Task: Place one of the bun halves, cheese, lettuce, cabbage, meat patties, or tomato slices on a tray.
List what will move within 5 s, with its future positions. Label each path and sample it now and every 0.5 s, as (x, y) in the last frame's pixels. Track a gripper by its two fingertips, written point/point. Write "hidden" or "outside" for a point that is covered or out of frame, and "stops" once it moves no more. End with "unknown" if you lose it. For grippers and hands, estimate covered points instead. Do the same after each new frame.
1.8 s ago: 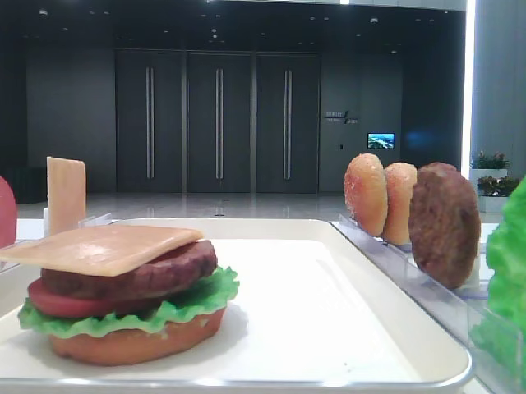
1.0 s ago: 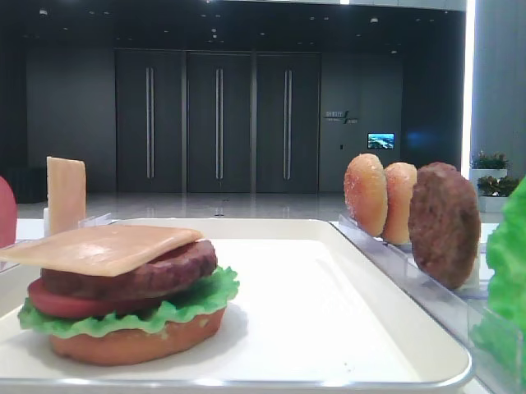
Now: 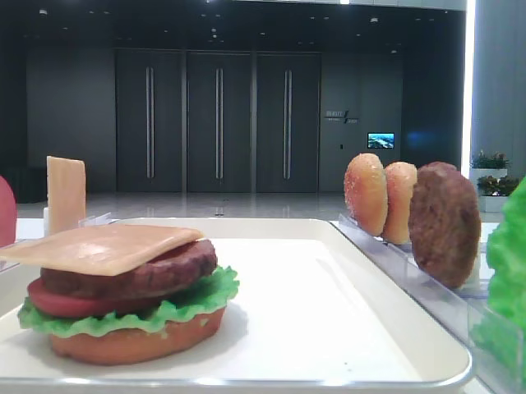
robot's right gripper: outside outside outside outside (460, 55)/(500, 64) (394, 44)/(434, 55) (366, 92)/(404, 102) (349, 133)/(387, 142) (346, 153)/(383, 162) (340, 158)/(377, 166) (338, 166)/(373, 174)

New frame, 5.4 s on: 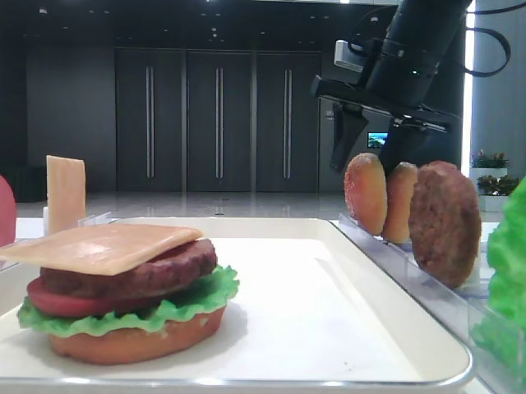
sesame bun top: (366, 194) (366, 192) (372, 144) (398, 84) (443, 28) (492, 0) (501, 0) (397, 0) (230, 0) (63, 0) (44, 56)
robot's right gripper: (340, 174)/(371, 181) (350, 177)/(368, 181) (353, 124)/(371, 128) (373, 57)/(392, 63) outside outside outside outside outside outside (43, 15)/(76, 63)

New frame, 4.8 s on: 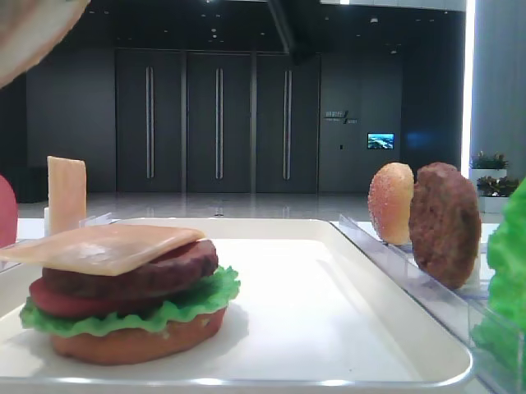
sesame bun top: (21, 21) (70, 94) (26, 79) (51, 123) (76, 167) (91, 179) (95, 184) (98, 187) (107, 199) (113, 210) (103, 209)
robot's right gripper: outside (71, 35)/(101, 78) (18, 28)/(44, 72) (72, 63)/(95, 102) (78, 106)/(101, 144) (91, 119)/(115, 155) (97, 127)/(121, 162) (101, 132)/(125, 166) (105, 137)/(138, 179) (116, 152)/(166, 203) (109, 115)/(157, 162)

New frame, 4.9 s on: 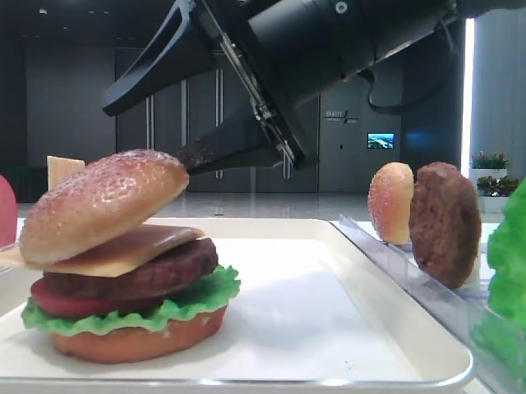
sesame bun top: (104, 207) (102, 223) stops
robot's right gripper: (110, 123)/(159, 171) (141, 149)/(188, 180) (268, 85)/(306, 109) outside outside stops

